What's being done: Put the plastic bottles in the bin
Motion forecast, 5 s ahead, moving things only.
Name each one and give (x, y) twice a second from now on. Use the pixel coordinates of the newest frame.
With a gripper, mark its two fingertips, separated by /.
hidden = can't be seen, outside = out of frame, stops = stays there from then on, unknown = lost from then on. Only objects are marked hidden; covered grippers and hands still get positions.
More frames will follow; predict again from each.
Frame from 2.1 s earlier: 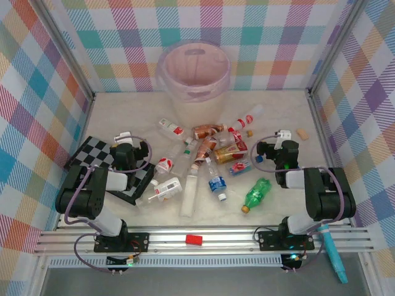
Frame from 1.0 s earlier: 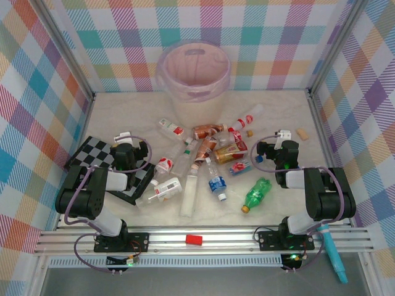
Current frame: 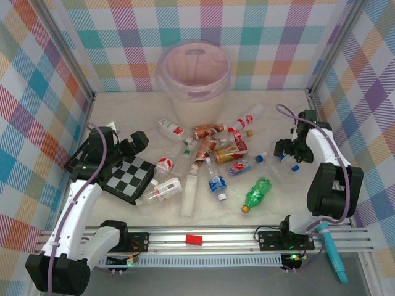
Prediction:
blue-label bottle with blue cap: (284, 155) (283, 154) (279, 151) (279, 146) (260, 111) (241, 76) (213, 51) (194, 61) (196, 62) hidden hidden
robot's left gripper: (125, 148)/(144, 138) (140, 144)/(153, 132) (142, 130)/(153, 118) (145, 132)/(155, 119) (137, 96)/(151, 83) (153, 97)/(167, 85) (157, 99)/(170, 89) (159, 105)/(172, 95) (137, 134)/(157, 128) (136, 161)/(158, 158) (145, 175)/(167, 176)
robot's right gripper: (279, 156)/(300, 160) (276, 158)/(294, 162) (278, 157)/(289, 159) (279, 151)/(289, 154) (271, 118)/(281, 120) (242, 88)/(250, 89) (212, 60)/(220, 61) (196, 69)/(204, 68) (194, 70)/(206, 68) (191, 71)/(208, 66) (204, 61)/(226, 53)

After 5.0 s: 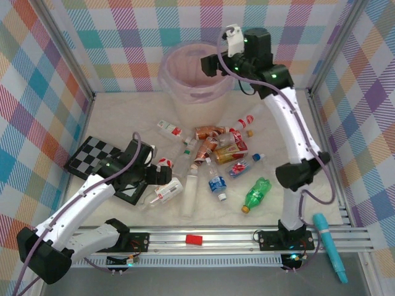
white-label bottle: (162, 193) (162, 193) (164, 196) (165, 195) (174, 142) (183, 89) (189, 57) (197, 56) (203, 64) hidden hidden
robot's left gripper: (145, 175)/(167, 176) (149, 190)/(171, 192) (153, 195)/(172, 197) (160, 192)/(173, 194) (163, 157)/(177, 160) (175, 88)/(190, 91) (178, 60)/(191, 59) (192, 51)/(204, 52) (193, 72)/(204, 73) (190, 73)/(209, 74) (185, 53)/(205, 54)
robot's right gripper: (203, 61)/(226, 53) (233, 114)/(254, 112) (243, 142)/(264, 145) (242, 143)/(262, 148) (241, 145)/(260, 149) (241, 155)/(259, 160) (242, 162)/(259, 168) (242, 165)/(259, 171) (242, 167)/(260, 173) (242, 167)/(260, 173) (254, 173)/(275, 183)

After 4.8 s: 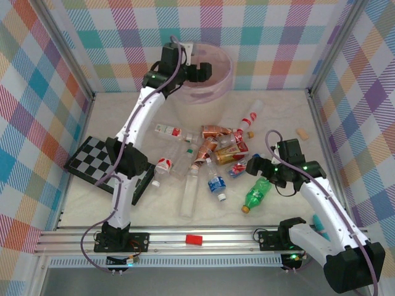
green bottle: (257, 194) (257, 194) (257, 195) (257, 195) (255, 179) (246, 133) (227, 83) (212, 64) (202, 67) (195, 88) hidden
robot's left gripper: (189, 67)/(208, 69) (172, 47)/(195, 49) (146, 102)/(171, 104) (154, 162)/(176, 162) (153, 167)/(175, 165) (157, 174)/(178, 173) (162, 184)/(183, 186) (163, 187)/(184, 189) (163, 189)/(185, 193) (172, 193)/(194, 199) (176, 195)/(197, 201)
robot's right gripper: (249, 169)/(268, 177) (253, 179)/(272, 191) (249, 183)/(268, 195) (250, 188)/(266, 198) (250, 177)/(262, 184) (239, 124)/(251, 126) (220, 71)/(230, 72) (203, 52)/(212, 53) (194, 66)/(201, 66) (190, 67)/(205, 67) (195, 60)/(212, 58)

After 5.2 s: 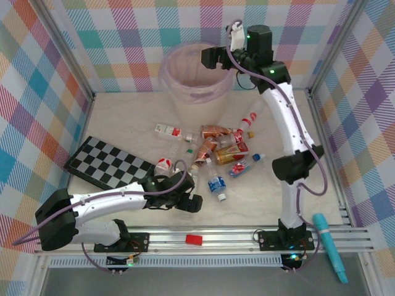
tall square clear bottle: (189, 194) (191, 191) (193, 192) (189, 155) (185, 117) (182, 85) (186, 72) (190, 59) hidden hidden hidden
robot's left gripper: (176, 198)/(197, 204) (180, 200)/(199, 206) (183, 201)/(196, 205) (186, 188)/(197, 193) (177, 147)/(189, 151) (173, 99)/(184, 101) (177, 60)/(188, 59) (183, 69)/(194, 68) (185, 73)/(200, 73) (186, 73)/(203, 73) (183, 59)/(203, 59)
robot's right gripper: (202, 55)/(221, 51) (223, 98)/(244, 97) (242, 136)/(263, 139) (257, 153)/(279, 157) (266, 164)/(287, 170) (264, 165)/(284, 170) (265, 166)/(285, 172) (266, 164)/(287, 171) (266, 164)/(287, 171) (267, 165)/(288, 172) (267, 169)/(287, 175)

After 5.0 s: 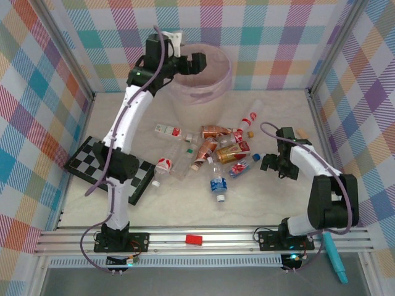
unlabelled clear bottle with white cap: (272, 170) (272, 168) (272, 167) (272, 165) (273, 151) (267, 117) (243, 86) (226, 68) (215, 62) (205, 62) hidden
robot's left gripper: (182, 58)/(203, 58) (157, 64)/(180, 65) (147, 131)/(166, 129) (147, 165)/(165, 161) (155, 169)/(173, 165) (161, 174)/(179, 172) (165, 174)/(183, 173) (166, 175)/(184, 175) (165, 176)/(184, 176) (162, 176)/(182, 176) (161, 176)/(181, 176)
robot's right gripper: (267, 169)/(287, 176) (264, 171)/(279, 175) (264, 170)/(276, 174) (266, 169)/(275, 172) (268, 154)/(277, 158) (263, 121)/(271, 124) (238, 92)/(245, 94) (217, 68)/(224, 69) (210, 65)/(217, 67) (197, 67)/(205, 68) (191, 67)/(205, 67)

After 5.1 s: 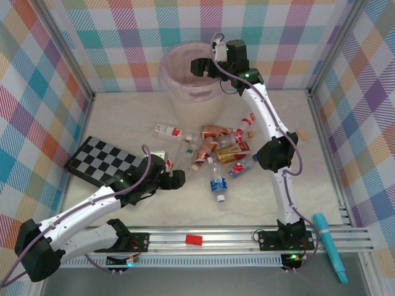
round clear bottle with red and white label: (165, 163) (165, 163) (165, 163) (167, 164) (168, 164) (169, 164) (169, 161) (163, 147) (159, 109) (170, 69) (173, 45)
robot's left gripper: (161, 176)/(182, 176) (157, 174)/(177, 174) (150, 168)/(167, 168) (155, 165)/(172, 166) (158, 161)/(174, 163) (161, 162)/(176, 164) (163, 162)/(176, 163) (157, 149)/(169, 150) (152, 108)/(164, 110) (168, 73)/(178, 74) (169, 39)/(178, 38)
robot's right gripper: (191, 67)/(206, 66) (192, 62)/(208, 58) (214, 76)/(233, 71) (253, 121)/(273, 124) (256, 155)/(275, 162) (259, 161)/(277, 169) (260, 161)/(278, 169) (260, 160)/(278, 169) (259, 162)/(277, 171) (256, 164)/(274, 172) (256, 166)/(273, 175)

